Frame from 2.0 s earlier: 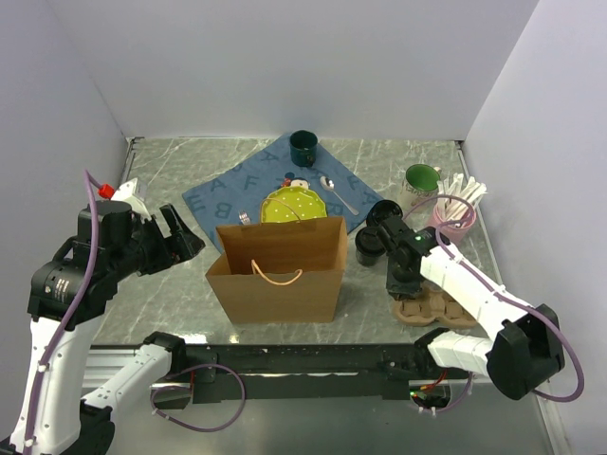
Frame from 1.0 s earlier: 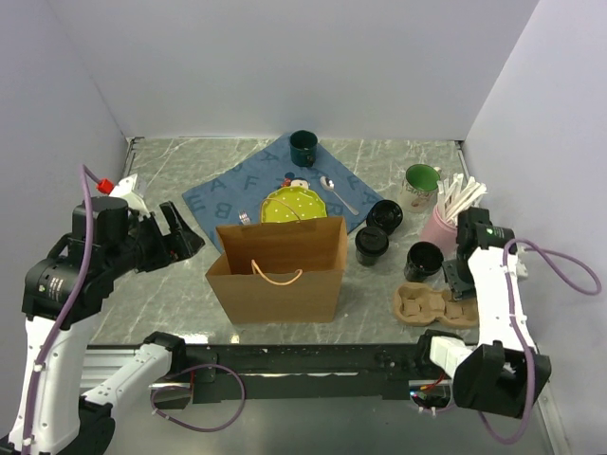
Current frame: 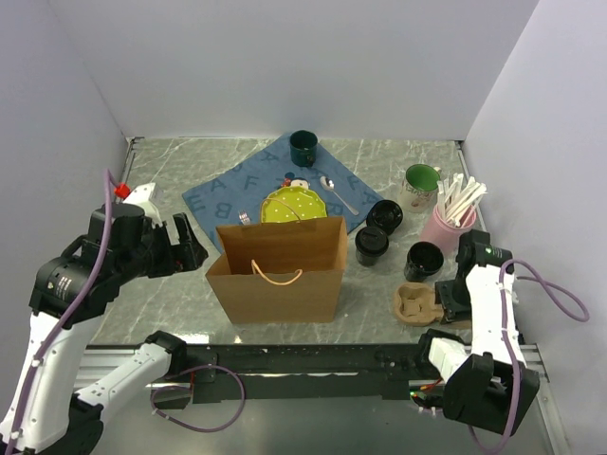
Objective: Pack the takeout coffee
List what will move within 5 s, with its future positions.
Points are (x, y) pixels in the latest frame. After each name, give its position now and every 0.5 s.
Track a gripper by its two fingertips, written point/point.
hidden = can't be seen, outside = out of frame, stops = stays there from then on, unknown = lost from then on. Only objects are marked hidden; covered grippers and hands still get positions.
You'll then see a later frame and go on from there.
robot's left gripper: (171, 258)/(206, 252) (169, 255)/(206, 251) (167, 251)/(205, 248) (166, 250)/(204, 248) (166, 248)/(204, 246) (165, 246)/(204, 243) (165, 243)/(204, 240) (165, 238)/(204, 235) stops
robot's right gripper: (439, 305)/(444, 323) (441, 295)/(446, 313) (439, 295)/(444, 313) (436, 293)/(440, 311) (436, 296)/(440, 312) (436, 298)/(439, 311) (443, 290)/(446, 300) (439, 297)/(442, 307) (434, 299)/(438, 310) (436, 297)/(441, 307) (435, 291)/(443, 307)

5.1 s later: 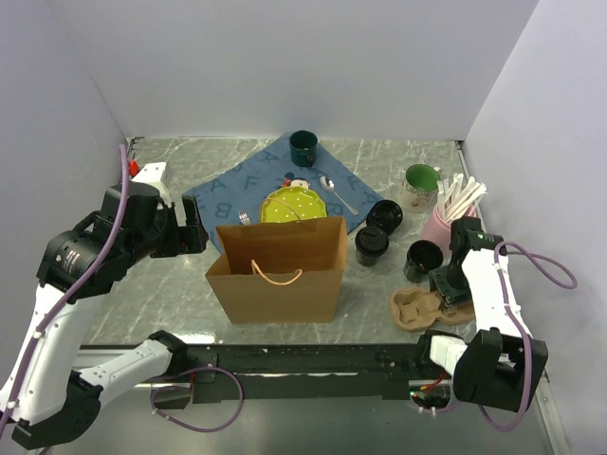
brown cardboard cup carrier: (432, 306) (432, 306) (434, 294) (434, 291) (434, 291) (434, 291) (434, 291) (434, 293) (433, 296) (431, 297) (428, 293)
robot's left gripper: (168, 238)/(206, 235) (168, 238)/(207, 235) (168, 236)/(206, 233) (168, 236)/(206, 233) (166, 237)/(205, 234) (166, 237)/(205, 234) (165, 237)/(204, 234) (165, 236)/(204, 233) (165, 236)/(204, 233) (178, 212)/(211, 216) (217, 193)/(239, 203)
robot's right gripper: (434, 292)/(442, 308) (434, 299)/(439, 307) (439, 291)/(442, 298) (443, 284)/(447, 292) (436, 281)/(444, 295) (434, 281)/(442, 296) (434, 282)/(441, 295) (434, 285)/(440, 295) (440, 286)/(445, 297) (435, 287)/(440, 298) (434, 285)/(439, 296)

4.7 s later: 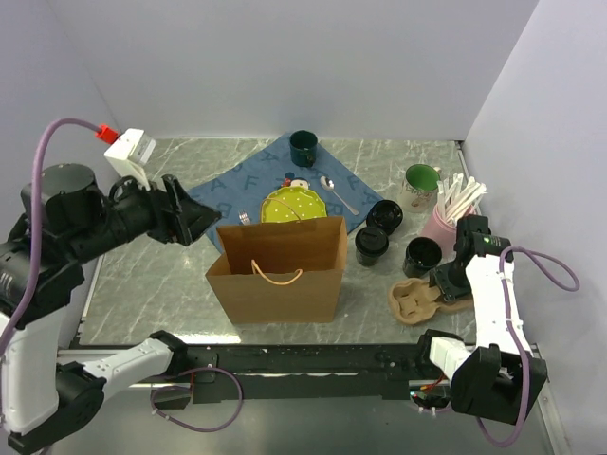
robot's left gripper: (195, 203)/(221, 211) (247, 173)/(271, 188) (344, 199)/(370, 227) (358, 229)/(378, 258) (388, 258)/(398, 285) (387, 277)/(395, 299) (387, 282)/(395, 303) (395, 265)/(413, 289) (401, 274)/(415, 283) (388, 286)/(402, 293) (383, 283)/(398, 291)
robot's right gripper: (433, 289)/(438, 300) (431, 283)/(438, 294) (425, 282)/(430, 292) (438, 272)/(443, 283) (441, 277)/(446, 289) (440, 280)/(445, 292) (440, 280)/(445, 292) (441, 280)/(445, 292) (442, 281)/(446, 293) (442, 283)/(446, 295) (446, 280)/(451, 292)

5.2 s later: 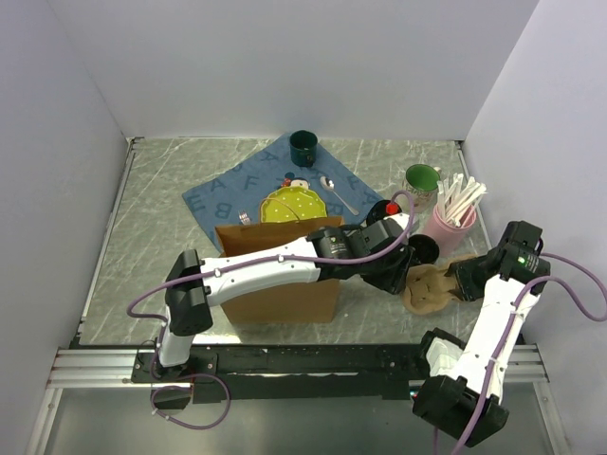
brown cardboard cup carrier: (442, 284) (444, 281) (443, 280) (441, 279) (440, 278) (438, 278) (439, 275) (437, 272) (436, 273) (433, 279) (426, 289)
open black coffee cup: (420, 254) (420, 254) (420, 254) (420, 254) (420, 254) (420, 254) (420, 254) (420, 254) (420, 254) (417, 250) (403, 235)
robot's left gripper: (388, 280)/(403, 287) (386, 277)/(401, 284) (385, 278)/(400, 285) (383, 278)/(398, 285) (375, 278)/(389, 285) (374, 278)/(390, 285) (380, 277)/(396, 284) (378, 275)/(393, 281) (373, 272)/(388, 278) (367, 264)/(385, 272) (369, 255)/(388, 264)
robot's right gripper: (449, 277)/(452, 289) (451, 273)/(455, 286) (451, 273)/(454, 285) (449, 272)/(452, 284) (448, 272)/(452, 284) (447, 271)/(451, 284) (446, 268)/(449, 281) (443, 265)/(447, 278) (443, 266)/(447, 278) (439, 271)/(444, 289) (431, 261)/(443, 272)

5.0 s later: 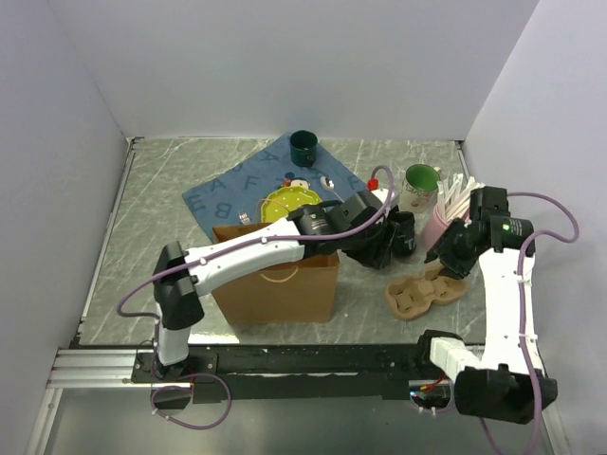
brown cardboard cup carrier: (426, 290) (426, 290) (426, 290) (426, 290) (426, 290) (426, 291) (426, 291) (422, 292) (416, 293) (412, 295) (412, 298)
robot's left gripper: (369, 254)/(389, 263) (370, 220)/(390, 230) (330, 207)/(353, 215) (318, 209)/(342, 217) (318, 209)/(342, 217) (316, 209)/(340, 217) (317, 209)/(341, 217) (321, 210)/(345, 217) (323, 211)/(346, 218) (323, 211)/(346, 218) (318, 208)/(341, 214)
robot's right gripper: (429, 261)/(441, 271) (407, 291)/(419, 298) (390, 298)/(402, 301) (388, 301)/(399, 303) (388, 304)/(397, 305) (389, 305)/(397, 305) (390, 301)/(394, 302) (384, 303)/(388, 303) (379, 303)/(382, 303) (377, 305)/(380, 305) (391, 299)/(394, 299)

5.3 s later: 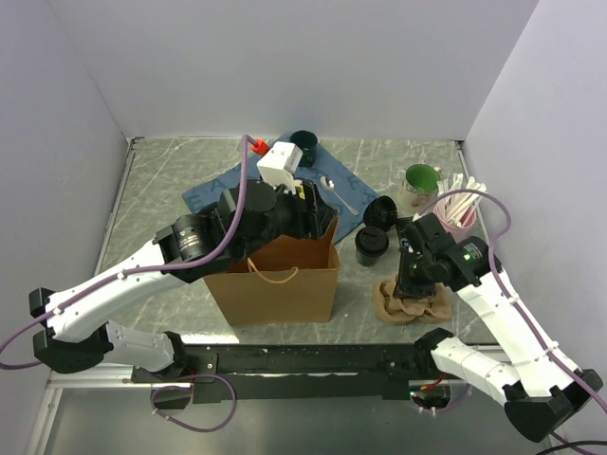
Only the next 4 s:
brown cardboard cup carrier: (413, 300) (418, 298) (405, 292) (398, 284) (395, 275) (394, 270) (398, 271) (391, 261) (397, 256)
robot's left gripper: (310, 204)/(335, 210) (308, 205)/(333, 211) (302, 206)/(327, 212) (335, 208)/(352, 222) (339, 195)/(361, 208) (314, 188)/(332, 196) (343, 207)/(356, 215) (358, 208)/(367, 213) (366, 209)/(378, 213)
robot's right gripper: (396, 294)/(398, 295) (405, 289)/(406, 290) (406, 285)/(406, 285) (404, 273)/(404, 273) (410, 252)/(410, 252) (400, 258)/(400, 258) (400, 259)/(400, 259) (402, 249)/(402, 249) (410, 244)/(410, 244)

